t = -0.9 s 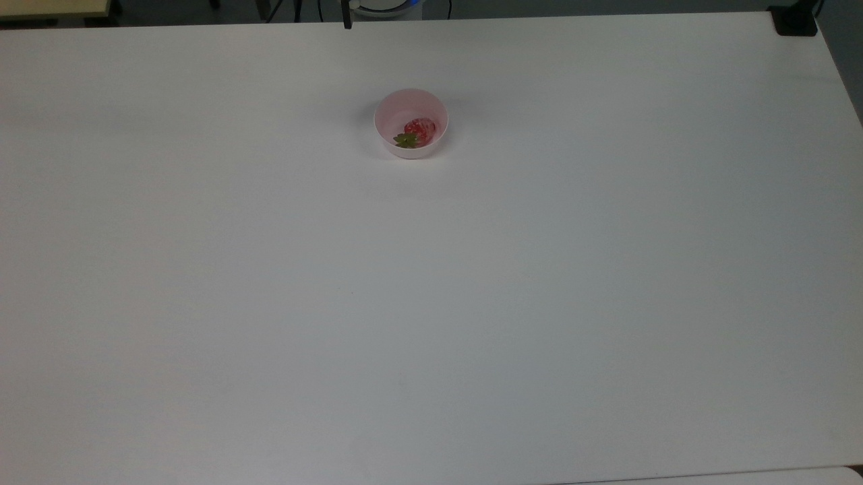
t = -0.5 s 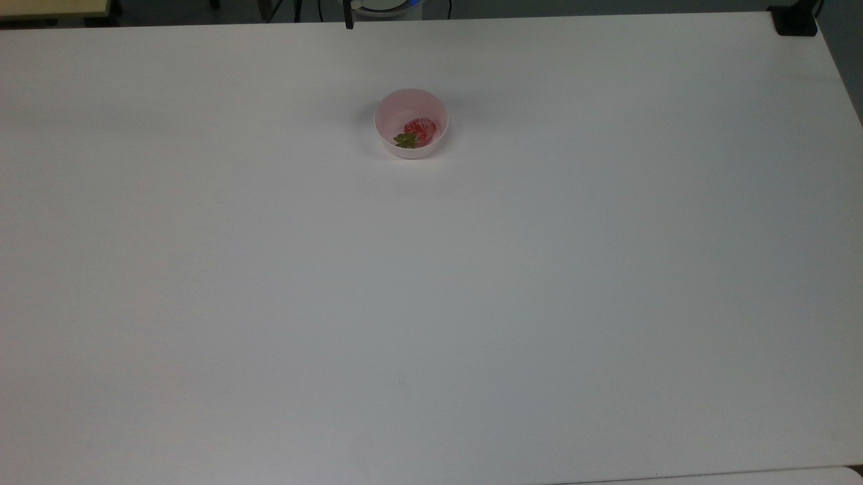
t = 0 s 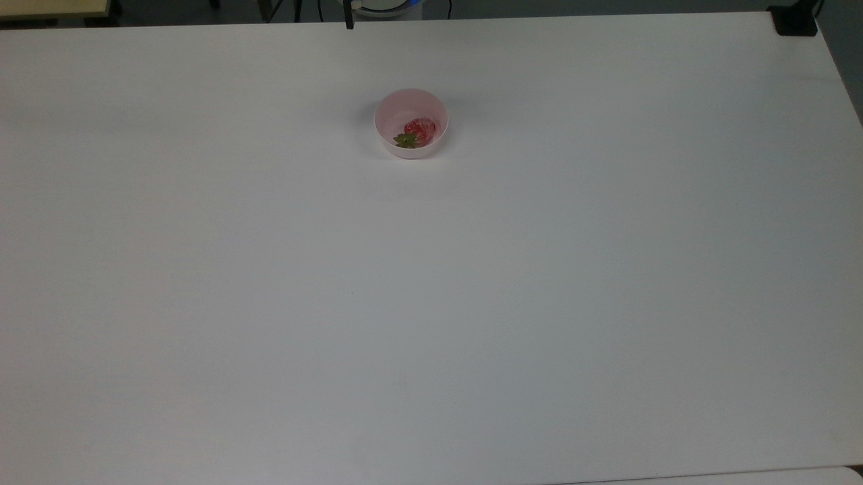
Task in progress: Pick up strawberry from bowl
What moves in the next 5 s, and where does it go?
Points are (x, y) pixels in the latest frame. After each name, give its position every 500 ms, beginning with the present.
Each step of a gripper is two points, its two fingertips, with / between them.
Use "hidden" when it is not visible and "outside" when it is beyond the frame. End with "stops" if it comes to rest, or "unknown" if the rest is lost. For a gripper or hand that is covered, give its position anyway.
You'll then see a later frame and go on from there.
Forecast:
red strawberry with green leaves: (415, 133) (415, 133) (415, 133) (415, 133) (415, 133) (416, 135) (379, 139) (317, 159) (289, 201) (273, 205) (280, 205)
black two-finger gripper: (266, 19)/(349, 28) (292, 56)/(362, 50) (336, 90)/(394, 79) (384, 119)/(434, 114) (387, 135)/(435, 129) (402, 136)/(430, 133) (369, 139)/(391, 138) (307, 158)/(332, 157) (278, 199)/(304, 198) (249, 193)/(313, 195) (252, 101)/(329, 108)

